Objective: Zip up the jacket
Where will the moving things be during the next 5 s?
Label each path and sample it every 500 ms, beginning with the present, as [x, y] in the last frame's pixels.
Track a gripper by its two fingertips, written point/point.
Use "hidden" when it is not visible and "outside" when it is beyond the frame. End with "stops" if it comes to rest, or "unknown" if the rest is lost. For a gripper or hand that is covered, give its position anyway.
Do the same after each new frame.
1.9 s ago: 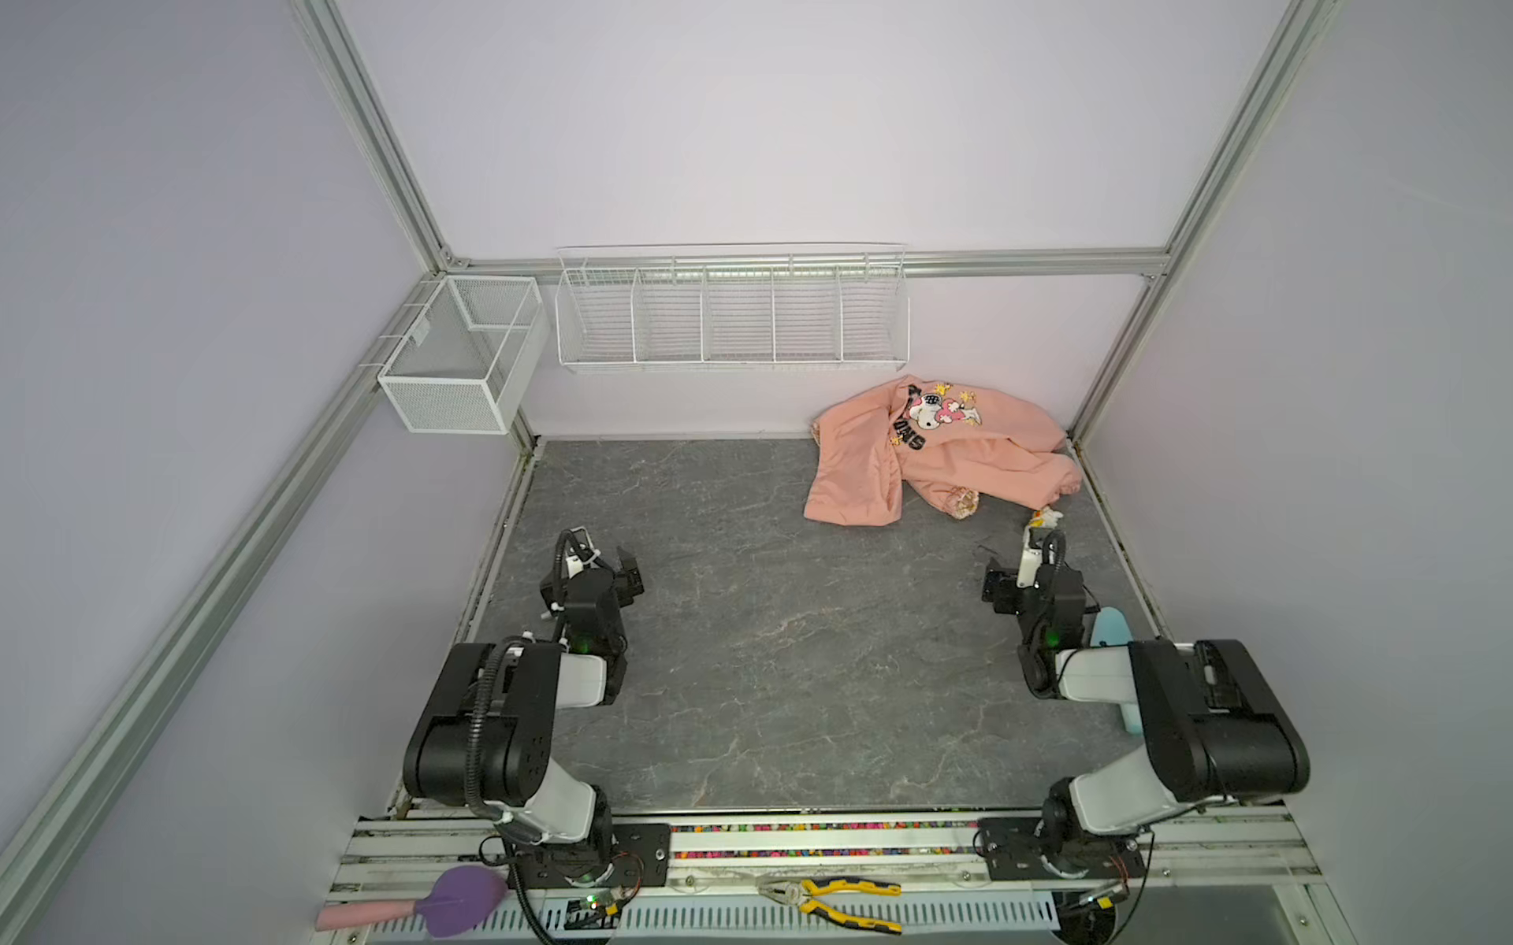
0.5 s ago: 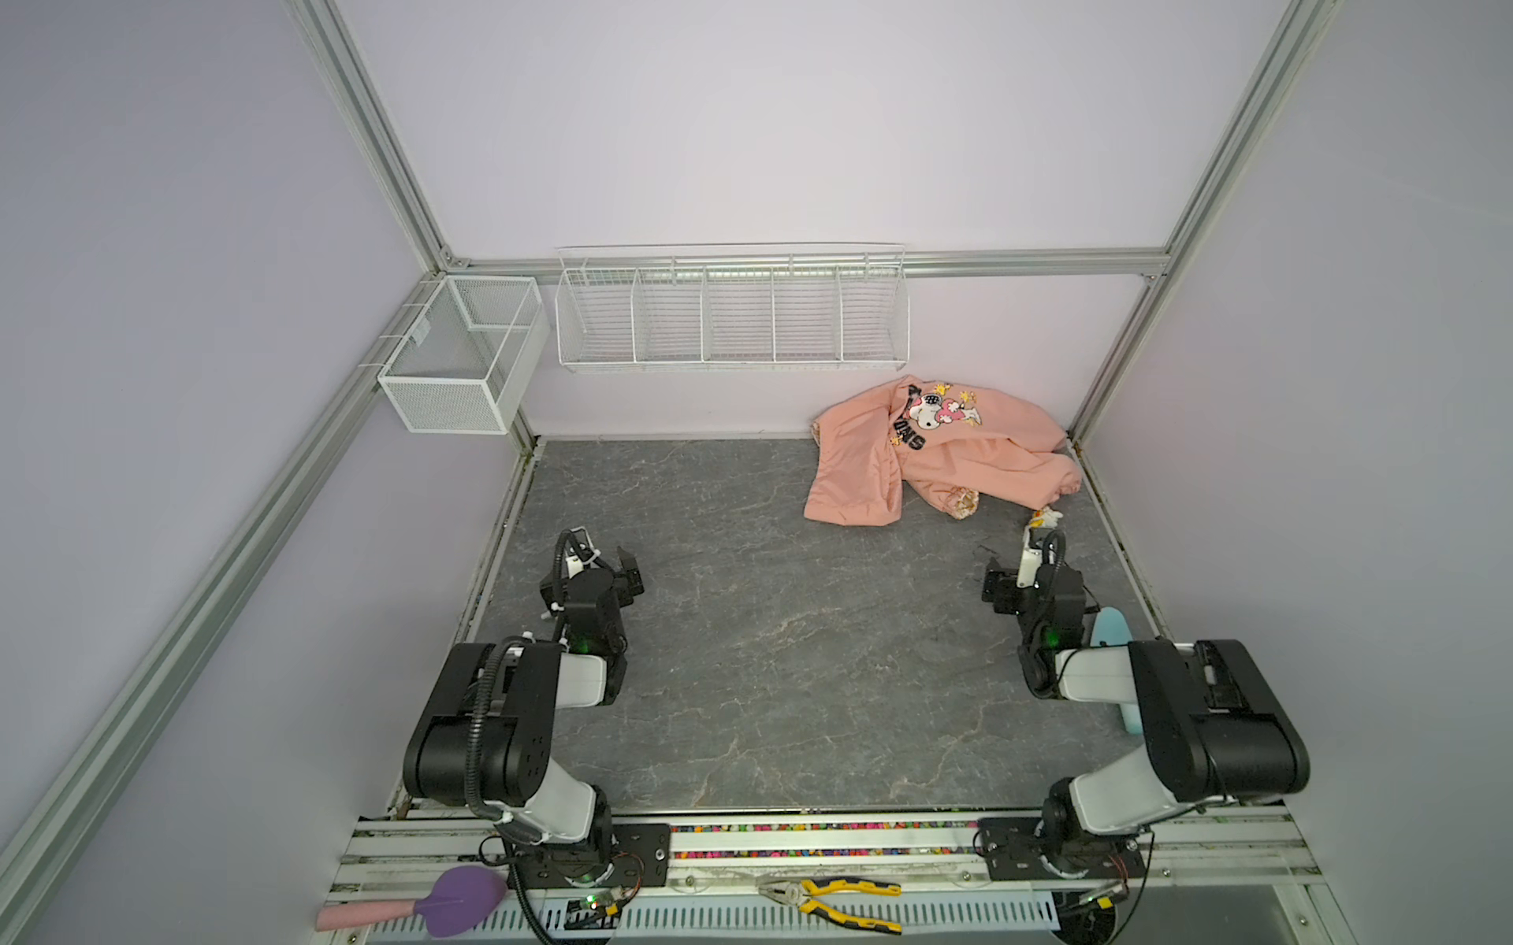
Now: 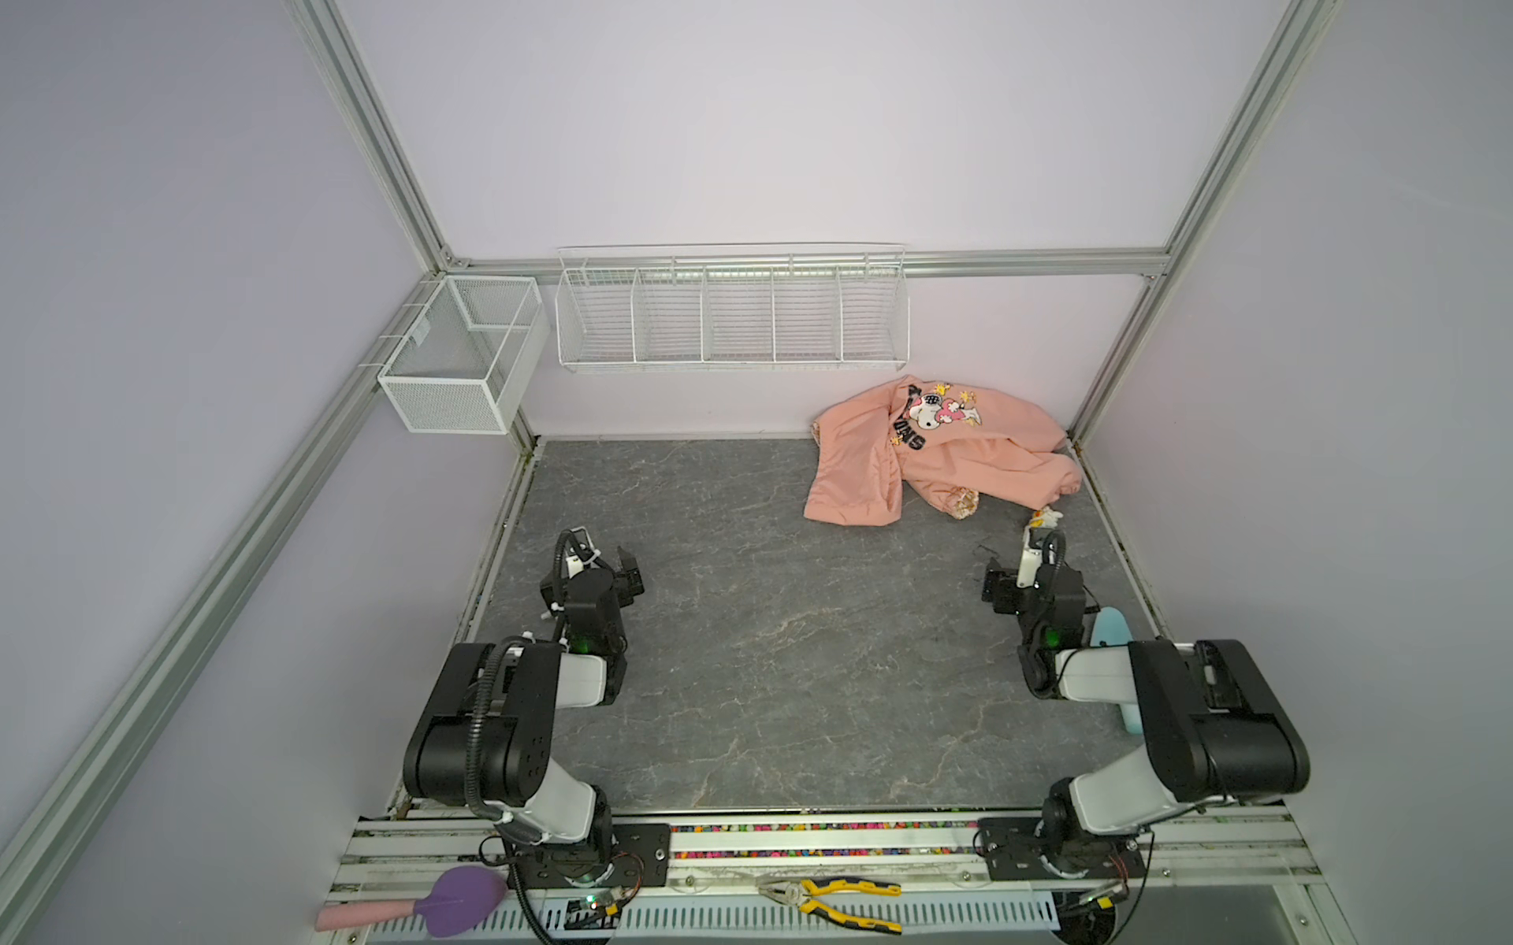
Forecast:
pink jacket: [934, 449] [934, 449] [934, 449] [934, 449] [934, 449] [927, 449] [916, 450] [905, 451] [862, 484] [818, 517] [819, 528]
left gripper: [567, 546]/[627, 548] [564, 538]/[622, 540] [546, 500]/[602, 502] [531, 508]/[571, 495] [577, 533]/[615, 511] [615, 547]/[658, 527] [620, 562]/[662, 542] [624, 576]/[667, 558] [621, 581]/[663, 563] [617, 586]/[660, 569] [674, 585]/[709, 580]
right gripper: [991, 562]/[1043, 555] [994, 554]/[1041, 545] [1008, 514]/[1034, 495] [1007, 489]/[1028, 466] [990, 475]/[1012, 452] [966, 471]/[984, 451] [942, 472]/[954, 458] [917, 472]/[924, 465] [870, 514]/[877, 507] [823, 555]/[830, 548] [842, 580]/[848, 568]

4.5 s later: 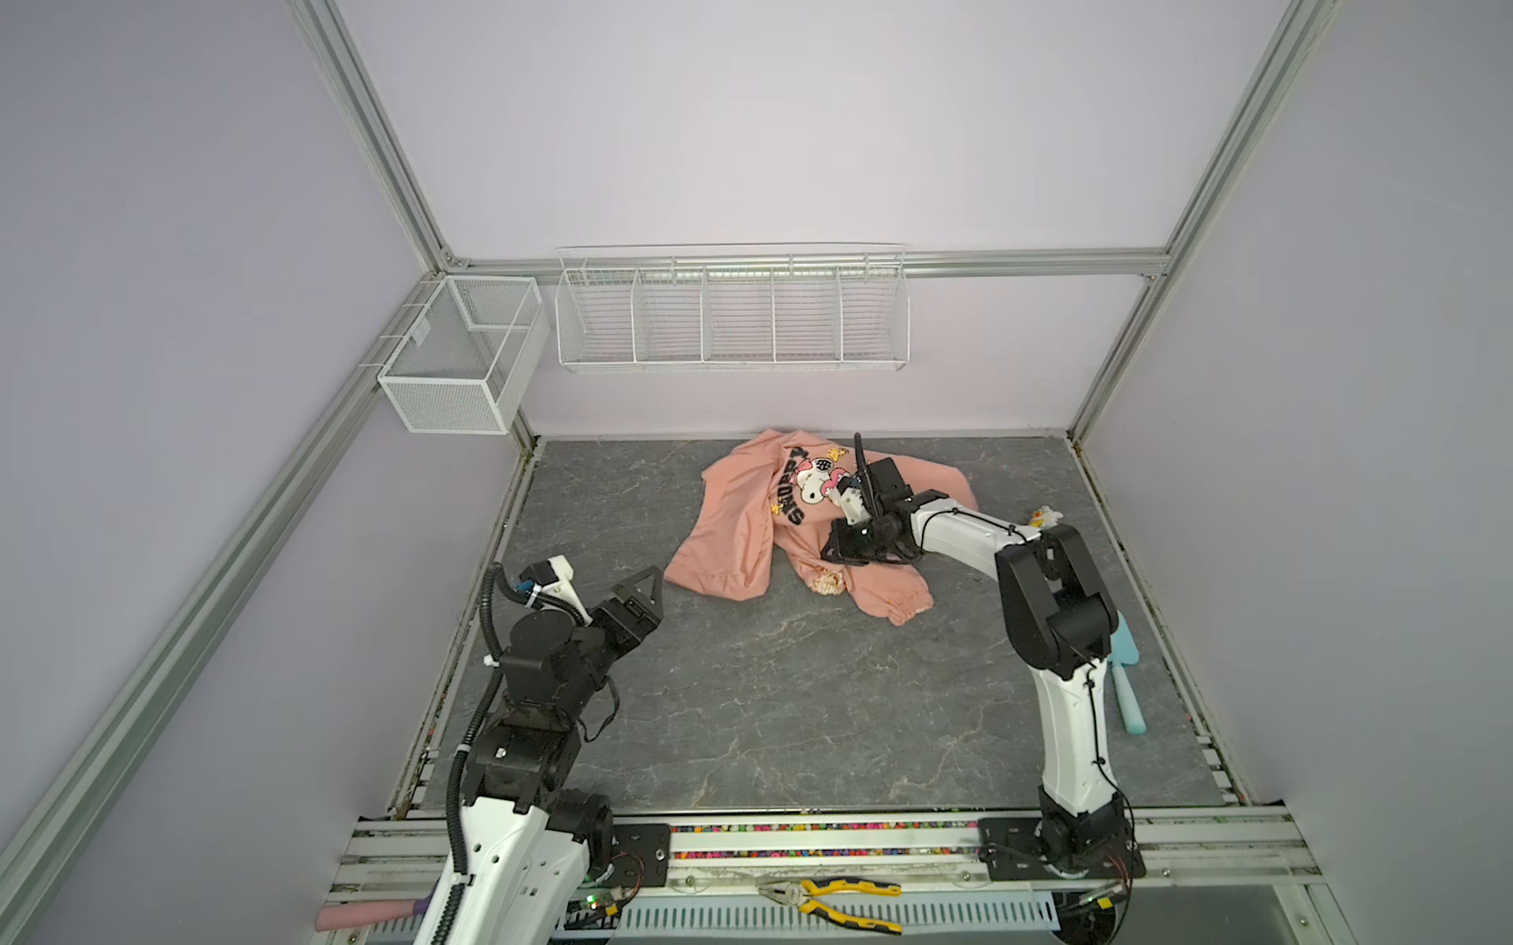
pink jacket: [818, 517] [819, 528] [820, 539] [822, 548] [829, 550] [833, 552] [822, 560] [812, 567] [803, 576] [789, 597] [780, 611]
left gripper: [617, 586]/[660, 569] [674, 585]/[709, 580] [732, 584]/[758, 591] [776, 581]/[794, 597] [769, 569]/[782, 582] [759, 556]/[768, 565] [736, 538]/[745, 546] [713, 519]/[721, 527] [698, 496]/[706, 503] [716, 472]/[723, 481] [730, 457]/[738, 465]
right gripper: [823, 555]/[830, 548] [842, 580]/[848, 568] [862, 604]/[865, 587] [877, 623]/[880, 603] [879, 618]/[881, 604] [881, 609]/[883, 599] [889, 581]/[891, 571] [896, 553]/[899, 544] [903, 538]/[903, 526] [900, 558]/[888, 534] [899, 583]/[882, 553]

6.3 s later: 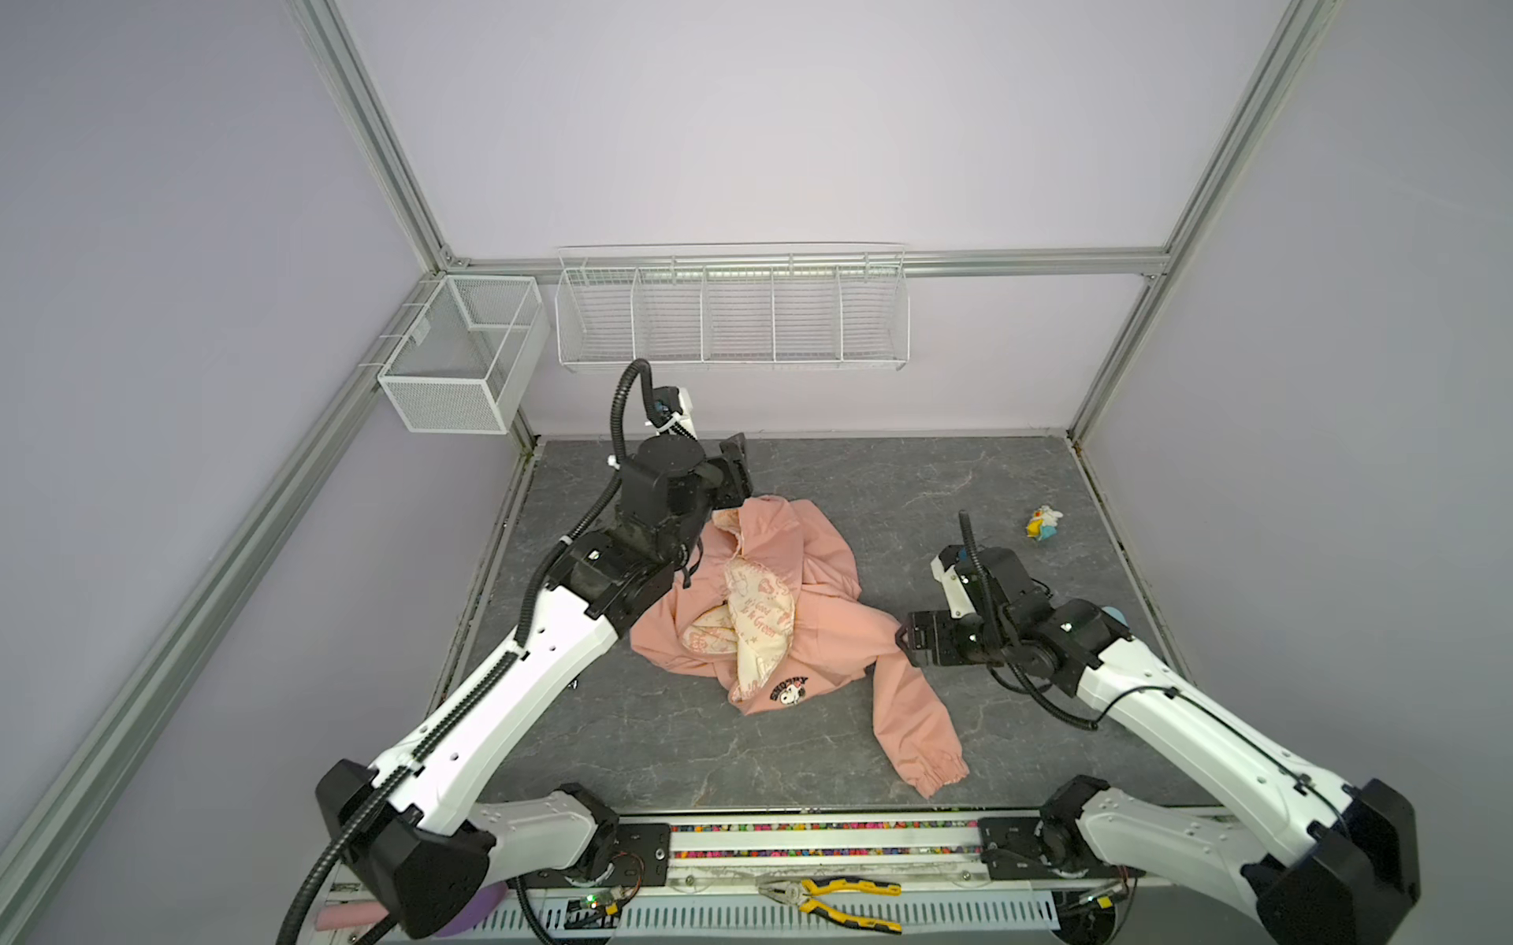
left gripper: [726, 449]/[745, 442] [773, 609]/[791, 612] [783, 678]/[799, 687] [796, 655]/[807, 663] [791, 590]/[800, 597] [786, 524]/[794, 531] [789, 485]/[797, 492] [806, 488]/[815, 493] [813, 482]/[823, 485] [802, 480]/[813, 482] [781, 514]/[793, 519]
right gripper: [903, 652]/[898, 626] [906, 665]/[898, 639] [881, 696]/[868, 671] [885, 691]/[874, 668] [914, 671]/[904, 653] [943, 652]/[934, 638] [957, 628]/[951, 616] [951, 598]/[947, 586] [935, 579]/[931, 567] [914, 584]/[908, 565] [895, 602]/[889, 581]

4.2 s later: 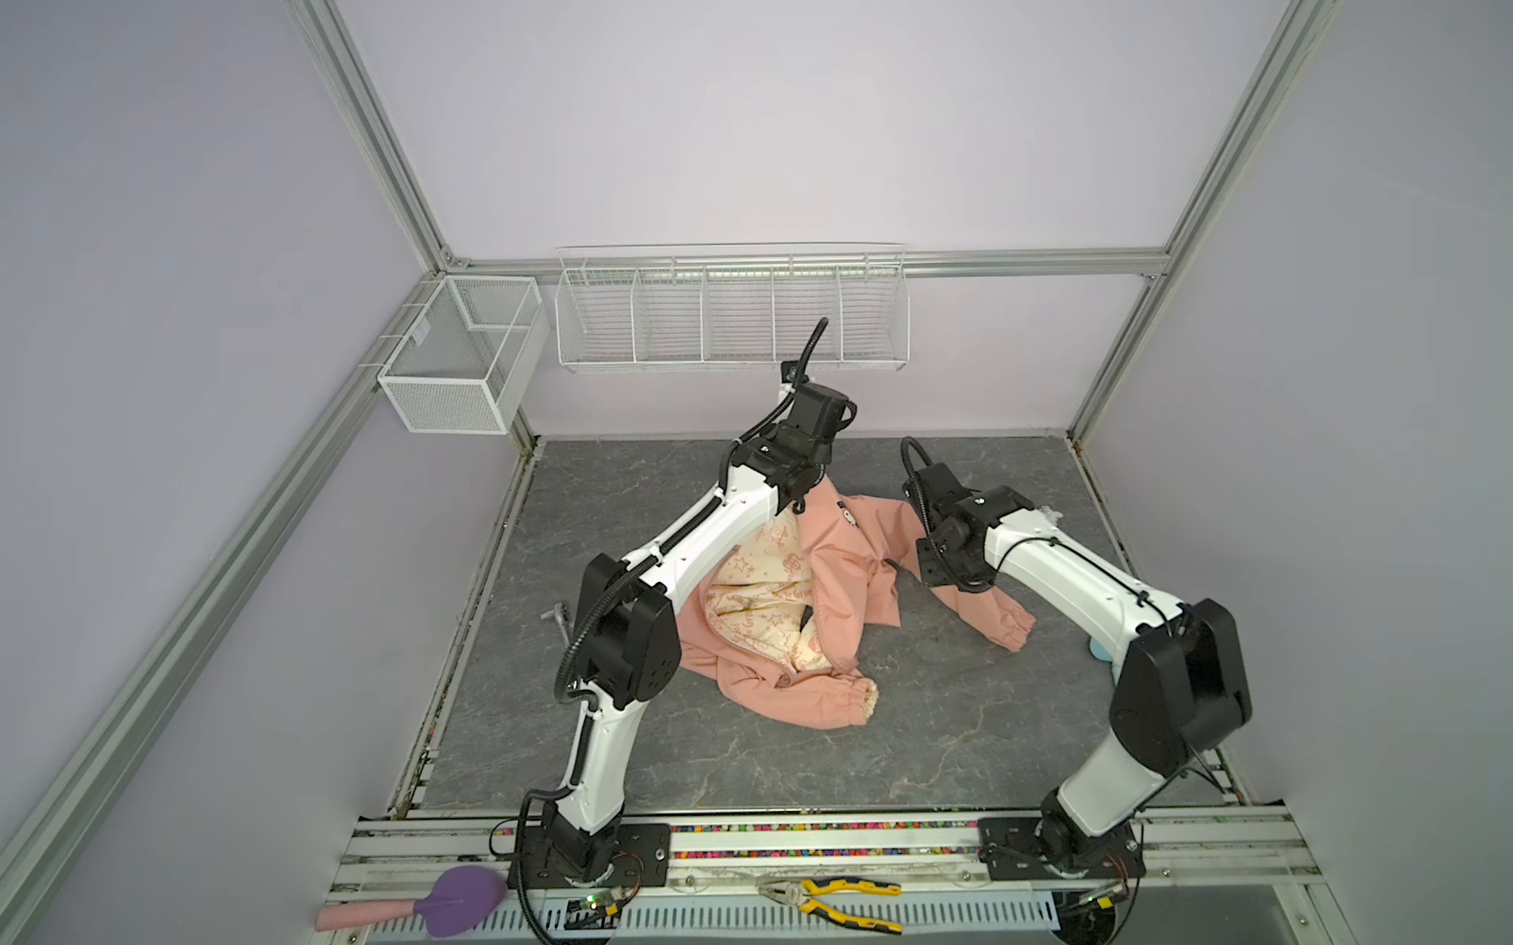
left gripper: [813, 477]/[823, 480] [794, 482]/[806, 484] [773, 535]/[784, 542] [751, 587]/[762, 601] [739, 614]/[750, 629] [733, 605]/[740, 615] [723, 572]/[730, 581] [728, 529]/[735, 536] [752, 506]/[759, 513] [752, 506]/[759, 513] [741, 512]/[749, 522]
right gripper: [927, 574]/[922, 562] [905, 591]/[898, 567] [888, 609]/[882, 591] [871, 627]/[866, 614] [884, 629]/[879, 619] [926, 618]/[924, 606] [865, 636]/[860, 624] [827, 624]/[823, 614] [764, 633]/[754, 619] [768, 626]/[761, 613] [783, 619]/[777, 607]

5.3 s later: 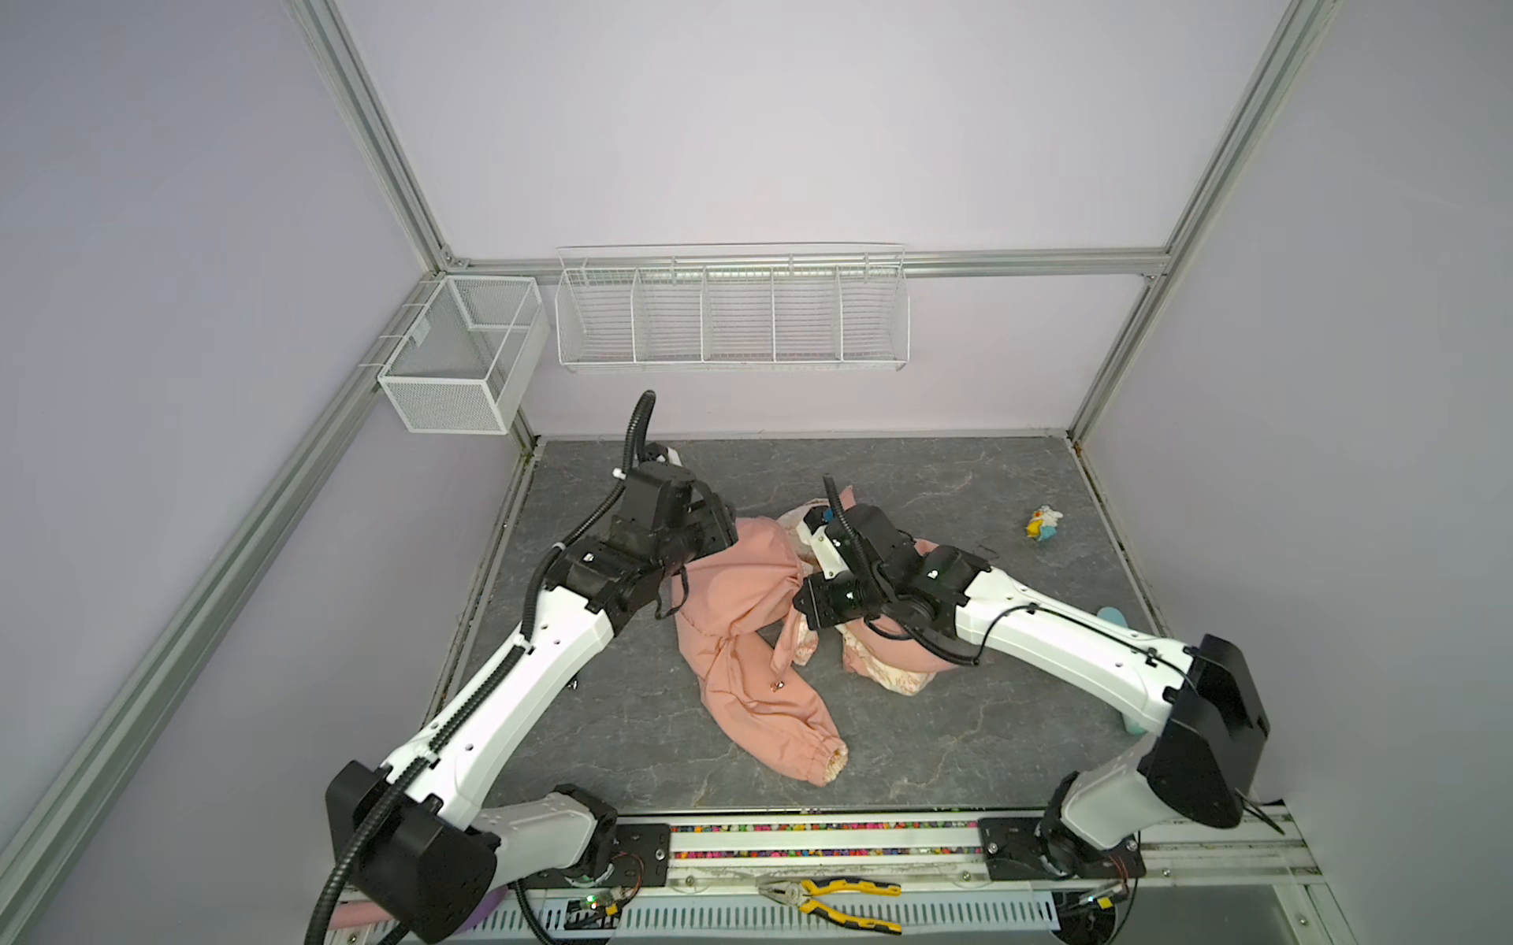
pink jacket: [825, 621] [827, 626] [827, 626] [820, 615] [816, 597] [813, 593] [811, 593] [811, 593] [806, 593] stops
left gripper: [726, 522]/[733, 536] [702, 619]/[712, 638] [714, 650]/[721, 666] [678, 605]/[683, 615] [678, 542]/[685, 551] [677, 529]/[686, 543] [680, 537]/[690, 555] [714, 574]/[721, 591] [714, 565]/[721, 576] [704, 565]/[711, 575] [694, 565]/[701, 574]
right gripper: [801, 614]/[794, 602] [820, 598]/[813, 588] [820, 605]/[813, 595] [817, 609]/[809, 599] [808, 611]/[799, 604] [820, 615]/[811, 604] [829, 633]/[820, 616] [801, 702]/[792, 683] [804, 697]/[799, 685] [796, 714]/[790, 704] [788, 730]/[781, 723]

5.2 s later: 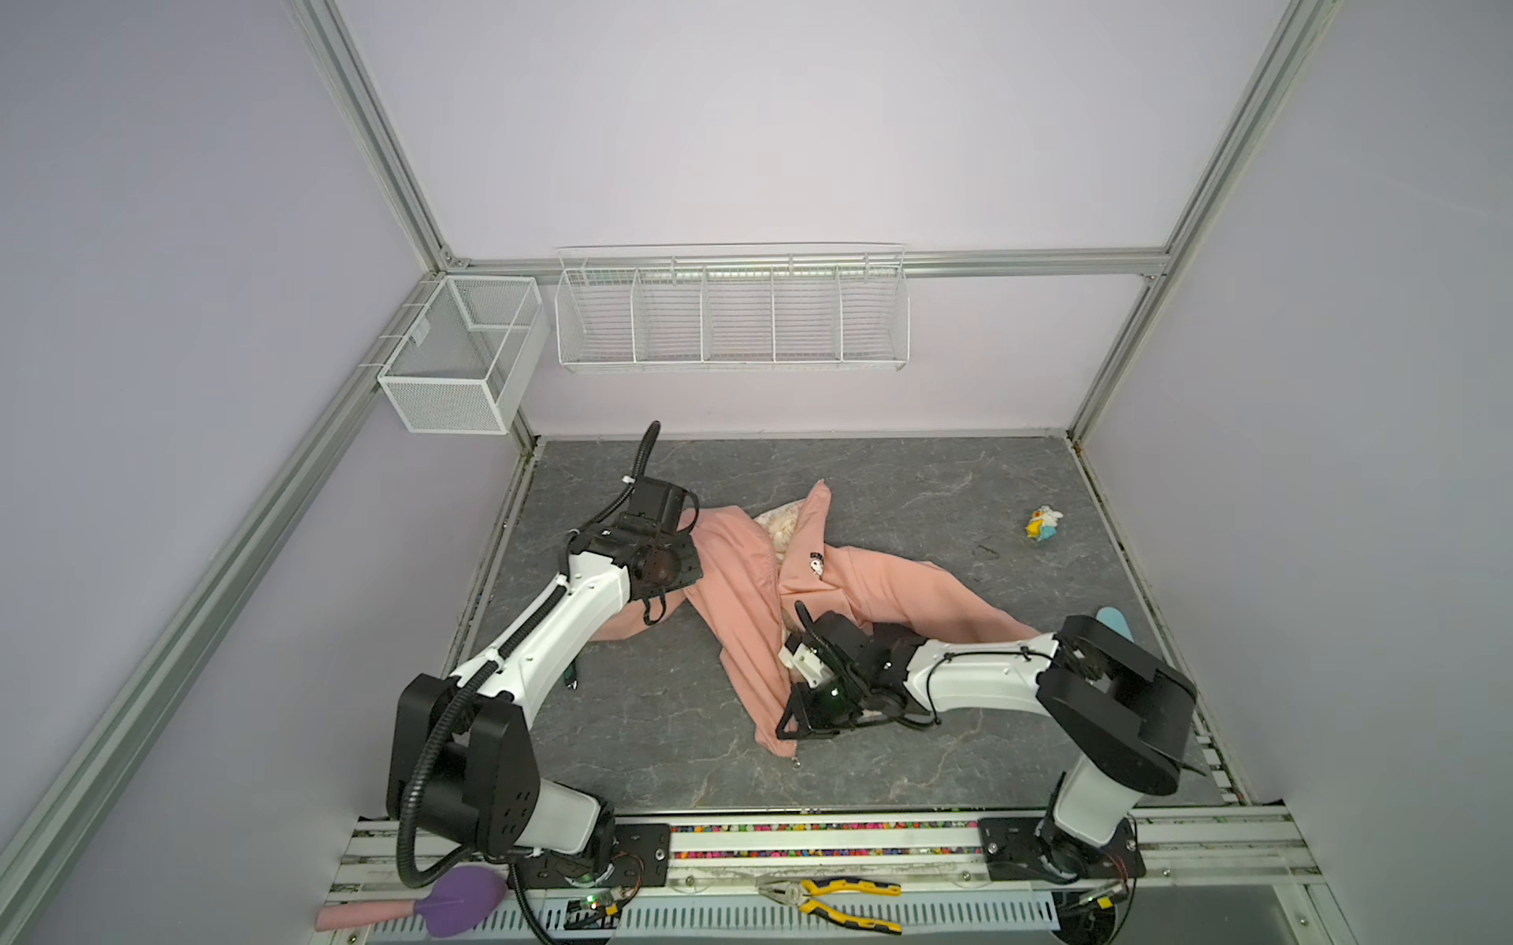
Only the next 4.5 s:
left gripper: [690, 565]/[697, 574] [678, 544]/[686, 561] [757, 510]/[765, 529] [802, 499]/[812, 507] [818, 495]/[830, 495] [820, 499]/[830, 499] [823, 505]/[832, 505] [826, 511]/[836, 511] [820, 509]/[830, 509] [802, 503]/[812, 503]
right gripper: [785, 737]/[778, 730] [821, 675]/[809, 656] [839, 652]/[829, 632] [843, 658]/[835, 641] [843, 664]/[836, 647] [855, 637]/[846, 619] [862, 608]/[853, 589] [865, 586]/[855, 567] [849, 570]/[839, 553] [838, 569]/[830, 555]

